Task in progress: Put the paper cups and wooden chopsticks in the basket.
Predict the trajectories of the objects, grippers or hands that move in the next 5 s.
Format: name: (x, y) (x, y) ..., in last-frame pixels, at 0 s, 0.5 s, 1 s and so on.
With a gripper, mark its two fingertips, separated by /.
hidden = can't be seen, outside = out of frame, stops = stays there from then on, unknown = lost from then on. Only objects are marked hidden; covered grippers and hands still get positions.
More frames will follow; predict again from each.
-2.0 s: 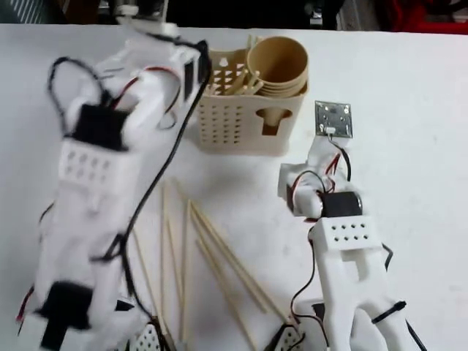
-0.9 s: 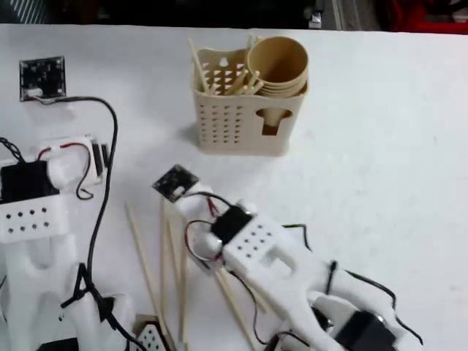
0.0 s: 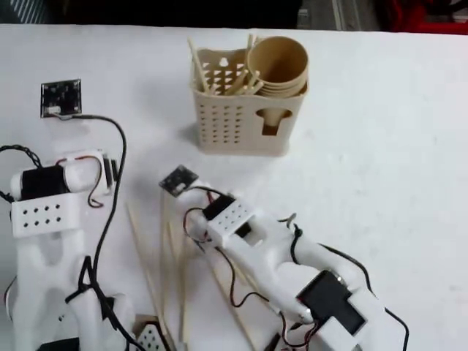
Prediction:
wooden chopstick: (205, 238) (200, 236) (199, 236) (199, 236) (199, 236) (200, 233) (203, 228) (204, 229) (205, 231) stops
wooden chopstick: (227, 257) (221, 247) (219, 244) (219, 244) (219, 244) (219, 243) (220, 243) (221, 247) (221, 249) (221, 249) (221, 255)
wooden chopstick: (238, 261) (236, 260) (235, 260) (235, 260) (235, 260) (235, 252) (236, 243) (237, 238) (238, 231) (238, 227) (239, 225)
wooden chopstick: (229, 301) (220, 302) stops
left gripper: (86, 175)/(113, 172) (78, 171)/(105, 165) (77, 180)/(104, 174) (81, 184)/(107, 178) (83, 184)/(108, 179) (83, 184)/(108, 179) (84, 185)/(109, 180) (85, 187)/(109, 181) stops
right gripper: (199, 247)/(208, 238) (195, 235)/(204, 226) (191, 225)/(207, 211) (190, 233)/(209, 217) (185, 238)/(203, 223) (187, 228)/(200, 217) (189, 220)/(200, 211) (188, 217)/(203, 205) (188, 224)/(205, 211) (188, 229)/(203, 217) (188, 228)/(203, 215)

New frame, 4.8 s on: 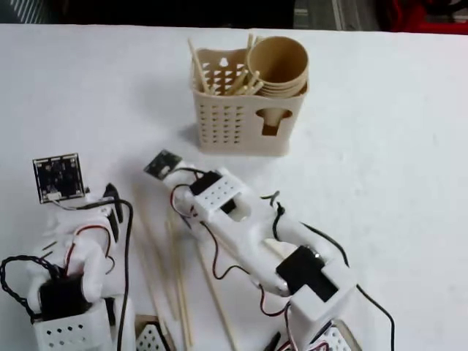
wooden chopstick: (221, 249) (222, 262) (223, 262) (223, 262) (227, 258) (228, 259) (228, 259) (228, 254) stops
wooden chopstick: (219, 303) (220, 302) (224, 298) (229, 294) (232, 286) (235, 274) (235, 271) (235, 262) (233, 254) (227, 222) (213, 98)
right gripper: (189, 228)/(202, 217) (186, 229)/(204, 214) (186, 234)/(203, 219) (186, 238)/(202, 223) (191, 227)/(202, 216) (188, 226)/(204, 212) (188, 243)/(206, 227) (190, 240)/(203, 229) (191, 230)/(201, 221) (190, 196)/(200, 189) (191, 76)/(203, 73)

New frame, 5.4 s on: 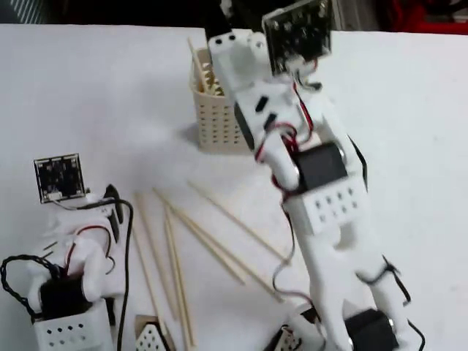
wooden chopstick: (146, 268) (146, 268) (146, 268) (146, 268) (146, 268) (146, 268) (146, 268) (145, 258) (143, 232) (149, 184) (167, 102)
wooden chopstick: (156, 255) (156, 255) (156, 255) (156, 255) (156, 255) (156, 255) (156, 255) (155, 252) (152, 242) (150, 239) (149, 243)
wooden chopstick: (230, 29) (226, 42) (231, 74) (235, 92) stops
left gripper: (86, 188)/(110, 184) (86, 188)/(110, 184) (87, 187)/(111, 182) (96, 190)/(121, 189) (109, 198)/(135, 201) (118, 210)/(143, 213) (127, 222)/(150, 225) (135, 220)/(156, 222) (143, 194)/(158, 196) (153, 149)/(166, 150) (169, 73)/(181, 73)
right gripper: (214, 1)/(225, 0) (217, 18)/(229, 16) (234, 54)/(257, 51) (257, 120)/(286, 114) (270, 182)/(300, 174) (270, 180)/(298, 173) (269, 178)/(297, 172) stops

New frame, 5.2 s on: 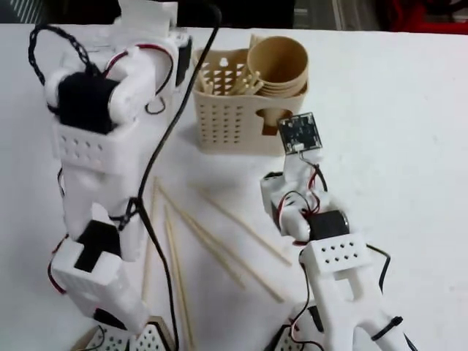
wooden chopstick: (174, 69) (199, 37) (215, 73) (216, 99) (216, 99) (216, 99) (216, 99) (216, 99) (216, 99) hidden (216, 99)
wooden chopstick: (229, 254) (229, 254) (229, 254) (229, 254) (229, 254) (229, 254) (229, 254) (225, 246) (217, 199) (215, 70) (229, 35)
left gripper: (175, 42)/(187, 42) (184, 4)/(197, 6) (206, 7)/(224, 10) (155, 11)/(194, 16) (34, 41)/(82, 44) (19, 90)/(64, 89) (18, 108)/(63, 106) (14, 121)/(60, 118) (12, 129)/(58, 126) (14, 138)/(60, 134) (25, 170)/(70, 166)
right gripper: (269, 176)/(296, 171) (269, 175)/(296, 170) (269, 173)/(296, 168) (266, 182)/(292, 174) (216, 225)/(238, 208) (193, 252)/(211, 235) (193, 238)/(206, 225) (190, 228)/(201, 218) (186, 177)/(197, 170) (197, 47)/(212, 44) (211, 7)/(226, 6)

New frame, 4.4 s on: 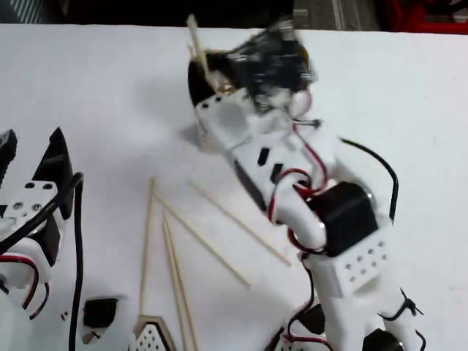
wooden chopstick: (212, 80) (228, 29) (234, 58) (240, 88) (238, 91) stops
wooden chopstick: (240, 223) (240, 223) (240, 223) (240, 223) (240, 223) (240, 223) (239, 220) (237, 218) (244, 190) (253, 148) (254, 85)
left gripper: (12, 129)/(58, 127) (21, 170)/(66, 166) (38, 171)/(84, 168) (55, 171)/(103, 170) (84, 184)/(124, 186) (77, 192)/(116, 192) (82, 194)/(119, 197) (87, 197)/(122, 202) (107, 205)/(138, 212) (128, 216)/(155, 224) (133, 221)/(155, 228)
right gripper: (195, 59)/(209, 56) (208, 0)/(222, 0) (223, 34)/(242, 30) (237, 68)/(263, 60) (243, 162)/(269, 150) (225, 228)/(246, 212) (225, 221)/(240, 209) (225, 215)/(235, 207) (235, 189)/(245, 182) (248, 150)/(259, 144) (247, 87)/(261, 85)

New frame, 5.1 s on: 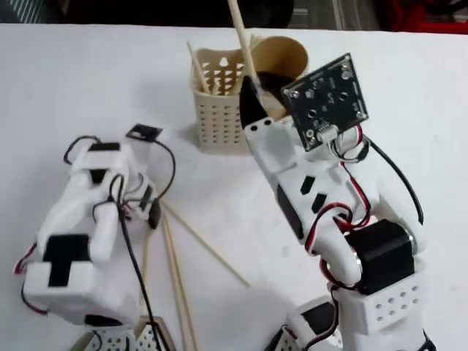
wooden chopstick: (148, 244) (144, 208) (118, 162) (92, 116) (66, 69) (106, 47) (147, 25) (181, 44) (212, 74) (225, 98) (225, 101)
wooden chopstick: (253, 73) (257, 29) (255, 45) (253, 61) (250, 77) (248, 83) (245, 90) stops
left gripper: (134, 222)/(154, 228) (136, 217)/(145, 221) (111, 168)/(120, 170) (85, 118)/(96, 119) (60, 69)/(72, 68) (99, 44)/(110, 45) (137, 20)/(149, 23) (169, 24)/(187, 27) (200, 36)/(225, 39) (195, 40)/(224, 42) (164, 55)/(198, 65)
right gripper: (246, 75)/(260, 73) (249, 26)/(265, 28) (246, 37)/(264, 36) (242, 48)/(263, 43) (238, 59)/(261, 51) (261, 102)/(285, 94) (283, 145)/(308, 138) (292, 154)/(318, 148) (298, 154)/(325, 149) (301, 154)/(328, 150) (274, 169)/(299, 160)

